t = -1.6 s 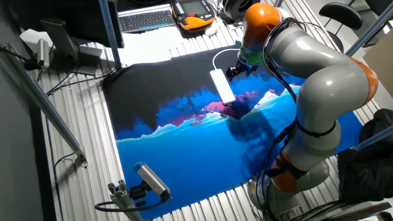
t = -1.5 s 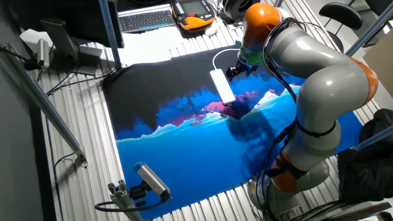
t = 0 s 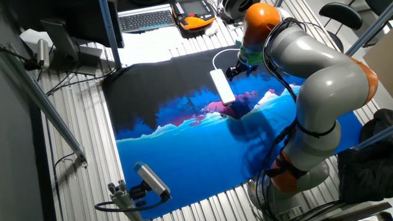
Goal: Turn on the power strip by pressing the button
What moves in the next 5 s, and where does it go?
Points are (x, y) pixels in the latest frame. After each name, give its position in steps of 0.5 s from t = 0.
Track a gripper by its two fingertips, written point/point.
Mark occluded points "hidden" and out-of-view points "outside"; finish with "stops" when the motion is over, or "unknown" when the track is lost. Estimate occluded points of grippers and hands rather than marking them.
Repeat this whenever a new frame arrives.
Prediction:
gripper: (231, 79)/(246, 75) (231, 79)/(246, 75) (231, 79)/(246, 75) (232, 79)/(244, 77) (235, 79)/(241, 78) (238, 79)/(238, 79) (238, 79)/(238, 79) (238, 79)/(238, 79) (234, 80)/(234, 80) (226, 85)/(227, 85) (220, 92)/(224, 92)

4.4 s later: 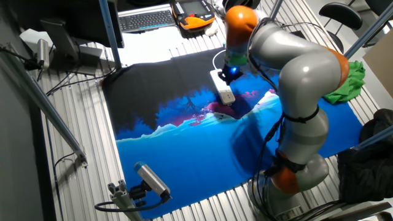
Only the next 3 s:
gripper: (229, 82)/(229, 82) (222, 89)/(224, 89) (218, 95)/(223, 94) (216, 97)/(224, 96) (217, 94)/(224, 94) (225, 91)/(227, 91) (233, 85)/(233, 85)

